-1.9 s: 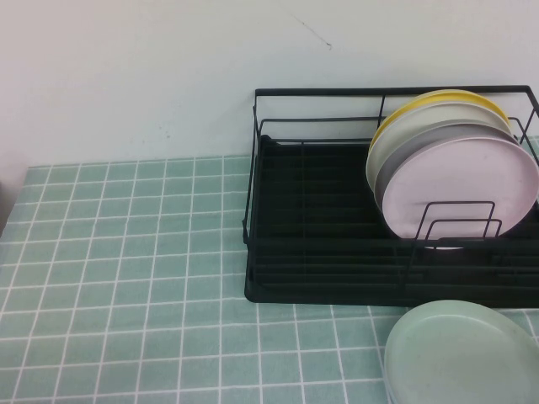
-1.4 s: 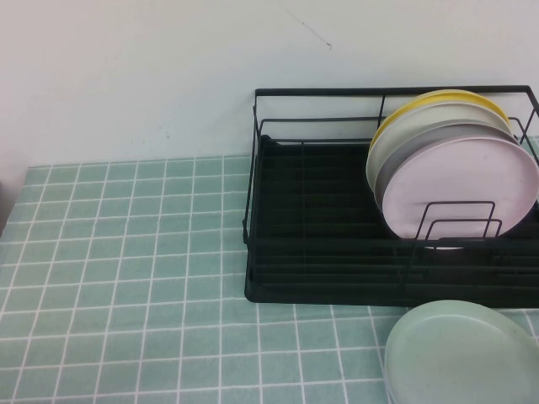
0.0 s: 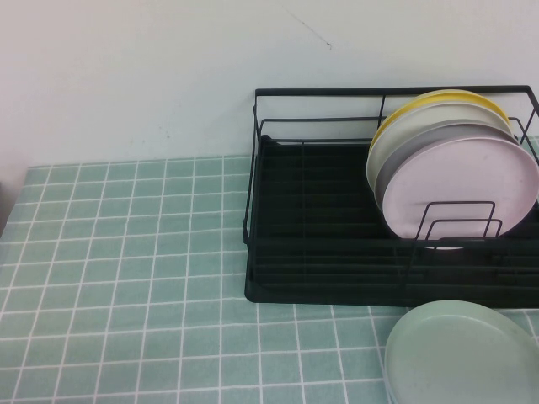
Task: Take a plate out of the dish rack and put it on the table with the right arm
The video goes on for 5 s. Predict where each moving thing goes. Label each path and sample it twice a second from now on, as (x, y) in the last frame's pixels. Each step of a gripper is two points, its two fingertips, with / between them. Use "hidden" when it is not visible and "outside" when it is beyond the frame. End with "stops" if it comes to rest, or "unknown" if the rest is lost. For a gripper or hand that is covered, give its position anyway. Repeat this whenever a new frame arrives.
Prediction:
robot gripper: outside outside outside outside outside outside (534, 170)/(525, 181) (510, 153)/(501, 178) (492, 139)/(483, 170) (488, 135)/(480, 160) (484, 131)/(477, 150)

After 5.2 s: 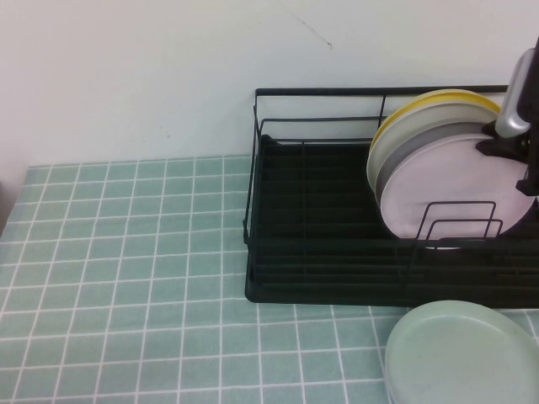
pink plate: (459, 191) (475, 160) (527, 179) (514, 313) (482, 345) (472, 351) (472, 361) (467, 364) stops
robot gripper: (483, 130)/(476, 146) (525, 99)/(519, 111) outside outside outside outside outside outside outside outside outside

